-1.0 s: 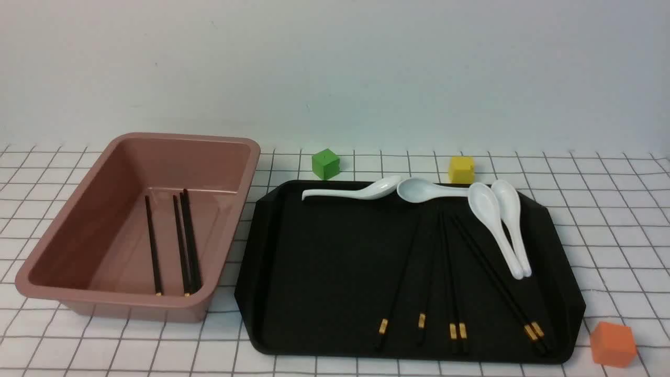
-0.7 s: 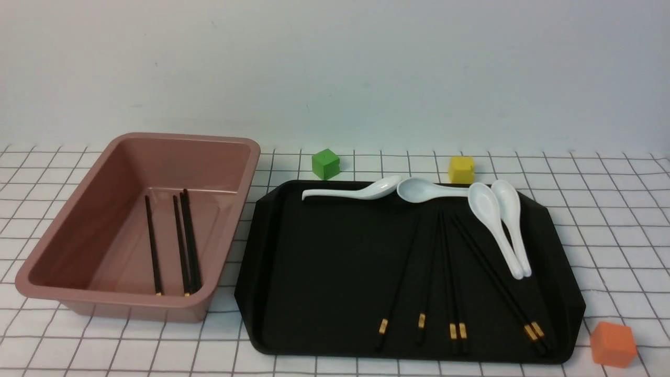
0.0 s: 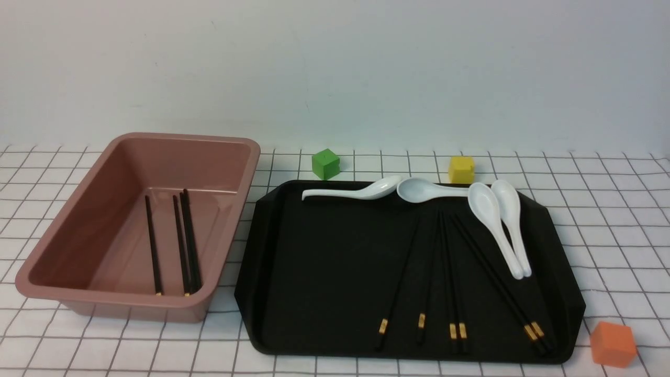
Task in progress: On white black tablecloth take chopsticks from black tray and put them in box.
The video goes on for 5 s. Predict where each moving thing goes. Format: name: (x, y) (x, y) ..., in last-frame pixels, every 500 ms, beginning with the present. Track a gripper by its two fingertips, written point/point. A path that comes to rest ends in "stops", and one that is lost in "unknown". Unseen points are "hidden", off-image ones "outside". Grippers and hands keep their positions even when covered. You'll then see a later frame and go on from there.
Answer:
black chopstick with gold band: (399, 281) (399, 281) (399, 281) (399, 281) (399, 281) (400, 281) (402, 282) (405, 283) (410, 280) (323, 145) (150, 195)
black chopstick with gold band: (428, 279) (428, 279) (428, 279) (428, 279) (428, 279) (429, 278) (431, 277) (432, 277) (421, 271) (327, 139) (154, 188)
robot's left gripper: outside (53, 359)/(47, 351) outside (273, 321)/(293, 316) (377, 288)/(422, 301) (397, 275)/(439, 286) (406, 281)/(452, 292) (408, 284)/(454, 294) (419, 290)/(430, 292) (365, 139)/(379, 138) (158, 204)/(170, 201)

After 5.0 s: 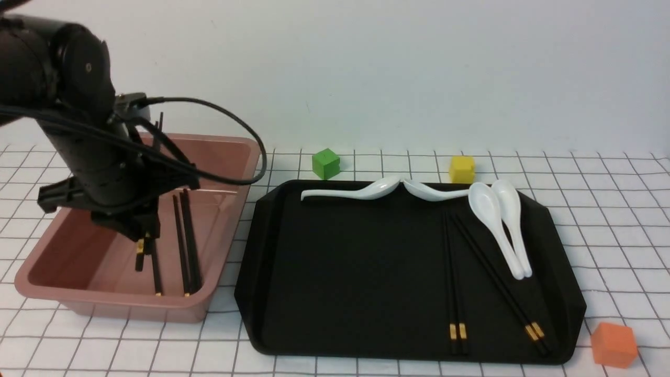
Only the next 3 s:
black chopstick with gold band: (150, 195) (165, 242) stops
black chopstick with gold band: (154, 188) (171, 240) (175, 244) stops
robot's left gripper: (158, 204)/(170, 201) (176, 247)/(191, 246) (149, 190)/(152, 190) (122, 302)/(122, 302) (45, 267)/(45, 267) (40, 270)/(40, 270) (38, 367)/(38, 367)

